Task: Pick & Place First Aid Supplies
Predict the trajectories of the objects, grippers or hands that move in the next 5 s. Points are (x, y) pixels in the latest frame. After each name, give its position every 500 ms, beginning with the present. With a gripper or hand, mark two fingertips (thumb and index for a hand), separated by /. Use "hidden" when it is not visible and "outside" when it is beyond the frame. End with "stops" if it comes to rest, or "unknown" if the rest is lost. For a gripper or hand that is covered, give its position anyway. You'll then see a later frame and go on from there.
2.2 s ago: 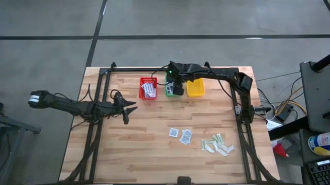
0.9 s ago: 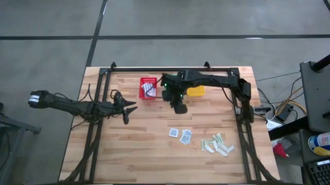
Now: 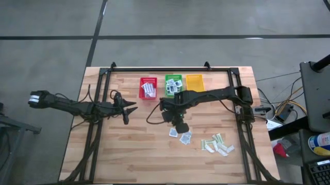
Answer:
square white and blue packet: (174, 133) (174, 133) (174, 133) (174, 133) (173, 133) (173, 134) (172, 135) (175, 141) (177, 138) (171, 133) hidden
hand on the left: outside outside outside outside outside outside (106, 29)/(105, 33) (129, 32)/(129, 36) (142, 38)/(142, 42) (160, 34)/(159, 37) (168, 30)/(166, 34)
hand on the right: outside outside outside outside outside outside (149, 3)/(151, 6) (172, 5)/(174, 8) (187, 16)/(190, 20) (210, 25)/(213, 30) (216, 35)/(219, 39)
robot's right gripper: (173, 126)/(173, 124) (174, 128)/(173, 125) (175, 133)/(172, 128) (173, 131)/(170, 127) (173, 133)/(171, 130) (172, 131)/(172, 131) (171, 129)/(171, 129) (173, 139)/(173, 139) (177, 139)/(177, 139) (170, 133)/(170, 133) (169, 106)/(169, 106)

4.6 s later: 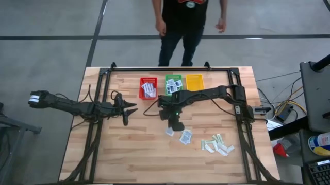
square white and blue packet: (170, 132) hidden hidden (171, 83) (172, 86) (172, 89) stops
hand on the right: (216, 27)/(219, 32) (217, 38)/(219, 42) (214, 34)/(217, 38) (214, 35)/(214, 40) (212, 38)/(214, 42) stops
robot's right gripper: (169, 128)/(169, 128) (167, 101)/(167, 101) (169, 75)/(169, 75) (175, 79)/(175, 79) (174, 83)/(174, 83) (173, 85)/(173, 83) (170, 81)/(170, 77) (179, 95)/(178, 91) (187, 116)/(186, 113) (194, 126)/(193, 123) (193, 130)/(191, 127)

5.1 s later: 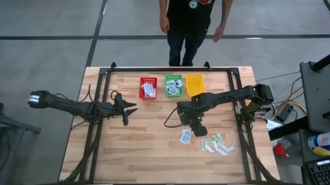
hand on the left: (169, 30)/(167, 33) (169, 30)/(167, 33) (170, 30)/(168, 33) (170, 30)/(168, 33) (171, 29)/(169, 33) (180, 22)/(178, 27) (196, 9)/(193, 15) (205, 1)/(206, 4) (201, 0)/(200, 3) (200, 0)/(198, 2) (195, 0)/(192, 3)
hand on the right: (212, 39)/(214, 42) (213, 38)/(215, 42) (214, 38)/(215, 41) (214, 38)/(215, 42) (214, 38)/(215, 42) (214, 38)/(216, 41) (214, 36)/(216, 39) (213, 39)/(215, 43) (216, 36)/(217, 41) (214, 33)/(215, 37) (203, 17)/(205, 20)
robot's right gripper: (192, 131)/(191, 128) (187, 136)/(184, 132) (185, 136)/(183, 134) (185, 135)/(183, 133) (185, 136)/(184, 134) (184, 133)/(184, 133) (182, 132)/(182, 132) (175, 130)/(175, 130) (179, 130)/(179, 130) (184, 135)/(182, 131) (182, 136)/(179, 131)

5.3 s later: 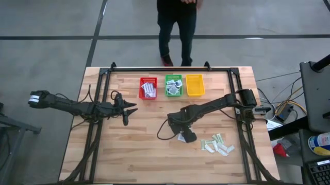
square white and blue packet: (183, 137) (183, 137) (183, 137) (182, 136) (179, 135) (170, 130) (168, 120) (166, 111) (169, 78) (172, 81) (171, 83)
robot's right gripper: (183, 136)/(180, 131) (182, 135)/(180, 131) (182, 135)/(180, 131) (180, 132)/(180, 131) (179, 131)/(179, 131) (168, 129)/(168, 129) (165, 118)/(165, 118) (167, 108)/(167, 108) (168, 75)/(168, 75) (173, 77)/(173, 77) (173, 81)/(173, 81)

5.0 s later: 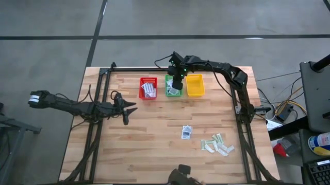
robot's right gripper: (173, 81)/(173, 81) (173, 83)/(174, 79) (173, 77)/(174, 73) (178, 101)/(176, 97) (186, 125)/(184, 121) (188, 132)/(186, 128) (187, 134)/(186, 131) (185, 134)/(184, 131) (187, 134)/(187, 131) (187, 133)/(187, 131) (184, 133)/(184, 133)

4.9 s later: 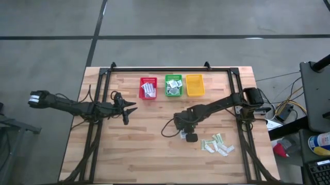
square white and blue packet: (184, 134) (178, 137) (169, 125) (165, 103) (170, 88) (172, 86) (173, 84) stops
robot's right gripper: (185, 132)/(185, 132) (179, 134)/(179, 134) (169, 123)/(169, 123) (166, 105)/(166, 105) (173, 82)/(173, 82) (174, 85)/(174, 85) (175, 87)/(175, 84) (177, 88)/(177, 84) (184, 116)/(183, 112) (189, 127)/(189, 124) (188, 129)/(188, 126)

